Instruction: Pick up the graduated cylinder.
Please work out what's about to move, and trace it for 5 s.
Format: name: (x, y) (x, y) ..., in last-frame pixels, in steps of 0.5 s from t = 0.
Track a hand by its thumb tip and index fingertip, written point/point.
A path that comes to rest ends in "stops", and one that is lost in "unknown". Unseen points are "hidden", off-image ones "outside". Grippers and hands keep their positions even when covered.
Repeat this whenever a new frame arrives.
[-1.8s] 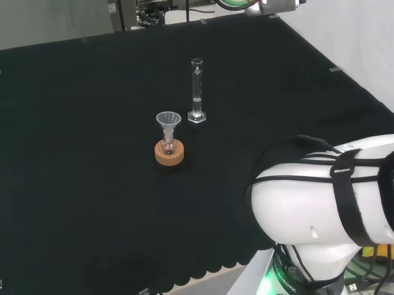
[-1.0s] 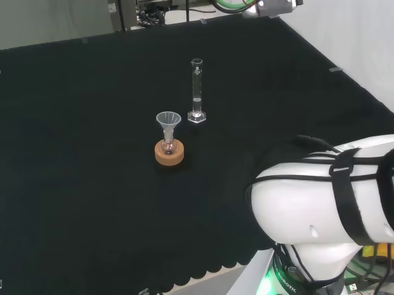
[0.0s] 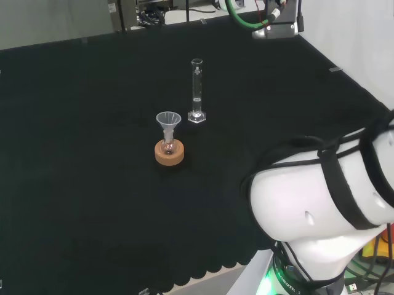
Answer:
white and black robot hand: outside outside (209, 41)/(217, 19) (203, 48)/(209, 24) (201, 58)/(206, 34) (212, 69)/(215, 44) (208, 78)/(209, 51) (203, 86)/(203, 58) (199, 93)/(197, 64) (194, 95)/(194, 67) (192, 96)/(192, 69)

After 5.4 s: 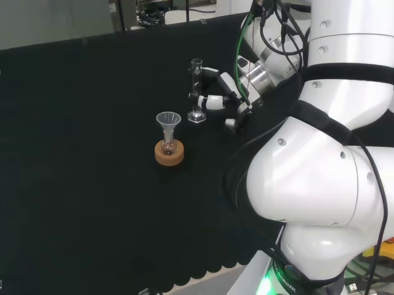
glass graduated cylinder: (197, 91) (197, 91) (197, 91) (197, 91) (198, 90) (199, 89) (199, 87) (202, 83) (207, 78) (216, 84) (222, 98)
white and black robot hand: (191, 97)/(191, 72) (192, 95)/(191, 73) (193, 94)/(190, 75) (193, 94)/(190, 76) (194, 92)/(190, 78) (195, 89)/(190, 79) (194, 86)/(191, 78) (196, 81)/(193, 73) (200, 75)/(198, 67) (207, 82)/(204, 73) (212, 95)/(208, 87)

